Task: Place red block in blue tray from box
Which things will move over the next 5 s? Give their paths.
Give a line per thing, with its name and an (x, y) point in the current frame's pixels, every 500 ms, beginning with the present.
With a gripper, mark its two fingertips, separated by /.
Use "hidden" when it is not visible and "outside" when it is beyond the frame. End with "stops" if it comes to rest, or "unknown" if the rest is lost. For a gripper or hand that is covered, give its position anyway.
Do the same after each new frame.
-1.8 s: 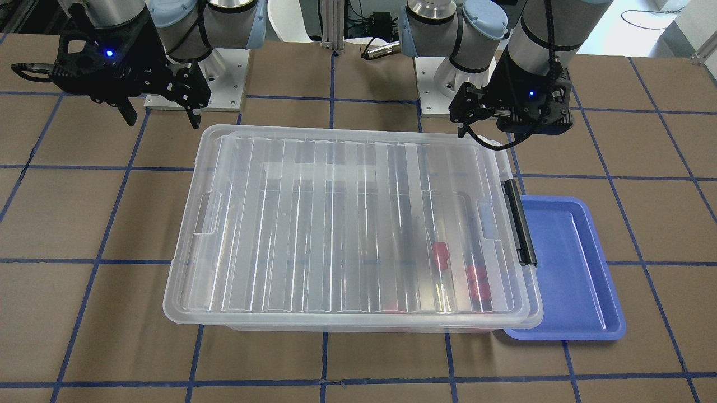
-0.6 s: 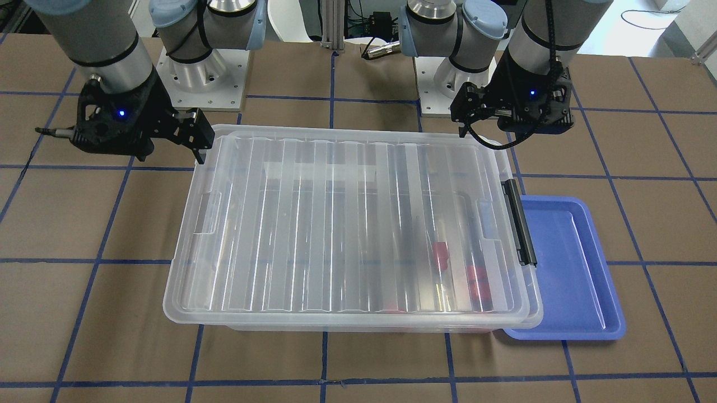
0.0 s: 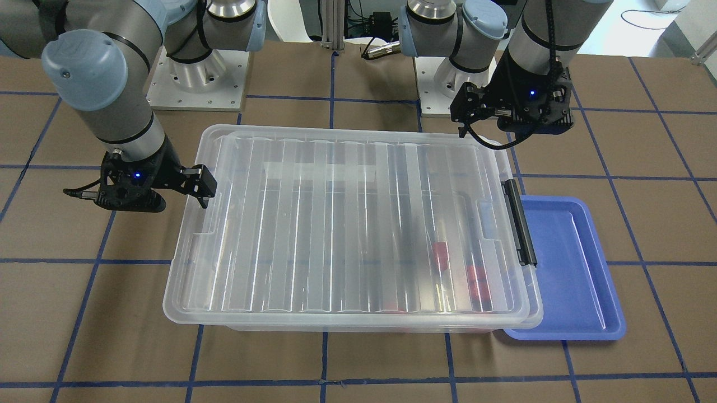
clear plastic box lid: (350, 224) (323, 223) (296, 221) (271, 220) (251, 219) (232, 217) (219, 216) stops
robot's left gripper: (513, 137)/(463, 134) (513, 137)/(462, 134) (513, 137)/(463, 134) (514, 137)/(464, 135) (515, 137)/(465, 135) (515, 153)/(465, 152) (502, 197)/(457, 197) (484, 223)/(448, 223) (476, 238)/(442, 238) (470, 245)/(437, 245) (461, 251)/(429, 252)
robot's right gripper: (204, 202)/(156, 200) (193, 209)/(145, 207) (155, 209)/(105, 209) (119, 206)/(68, 206) (93, 202)/(40, 202) (73, 197)/(18, 199) (64, 194)/(10, 195) (60, 190)/(5, 190) (51, 162)/outside (41, 109)/outside (94, 108)/(33, 108)

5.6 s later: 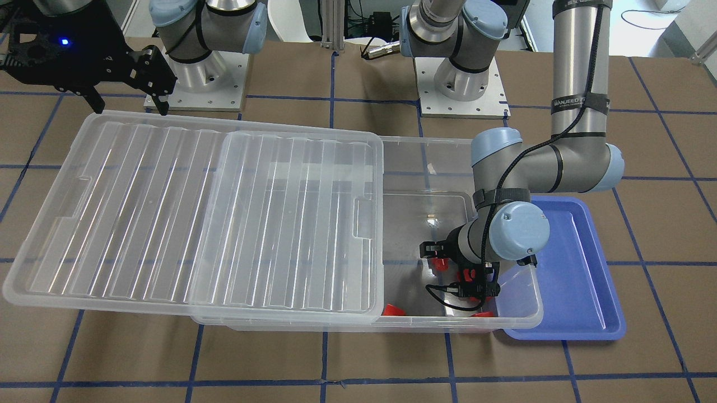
clear plastic box lid: (214, 216) (214, 216) (214, 216) (214, 216) (214, 216) (214, 216) (214, 216) (214, 216) (225, 218) (239, 220) (278, 222)
red block: (440, 261) (458, 255) (475, 250) (496, 247) (530, 253) (563, 260) (563, 265) (551, 269) stops
robot's left gripper: (455, 253)/(426, 253) (447, 255)/(433, 255) (459, 254)/(443, 254) (509, 236)/(491, 236) (596, 232)/(578, 230) (588, 252)/(572, 250) (560, 261)/(546, 260) (553, 263)/(539, 262) (555, 267)/(537, 265) (582, 265)/(543, 261) (617, 229)/(571, 226)
robot's right gripper: (163, 112)/(104, 110) (170, 112)/(112, 109) (170, 112)/(112, 109) (170, 112)/(112, 109) (165, 112)/(106, 110) (83, 113)/(20, 110) (29, 130)/outside (52, 151)/(3, 151) (60, 163)/(15, 162) (82, 171)/(37, 170) (120, 183)/(75, 180)

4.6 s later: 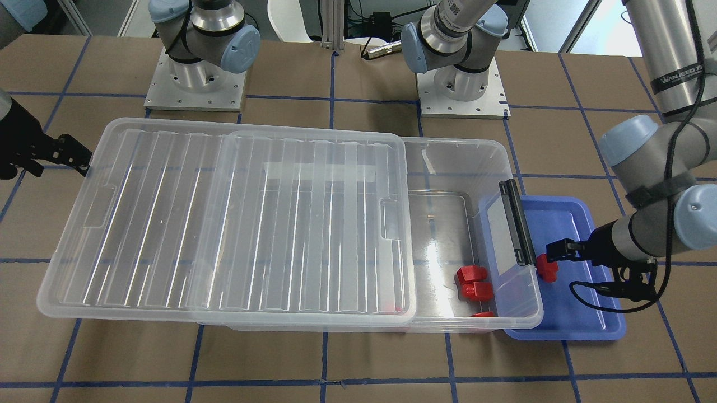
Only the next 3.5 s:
clear plastic box lid: (241, 221) (286, 222) (320, 223) (343, 224) (347, 224) stops
robot's left gripper: (588, 262)/(547, 258) (620, 220)/(573, 217) (573, 172)/(521, 170) (505, 147)/(453, 143) (503, 133)/(451, 130) (509, 134)/(458, 131) stops
robot's right gripper: (87, 173)/(42, 172) (127, 184)/(81, 181) (162, 187)/(115, 184) (184, 190)/(137, 189) (179, 192)/(129, 191) (163, 157)/(107, 155) (153, 120)/(94, 118) (189, 115)/(131, 112)

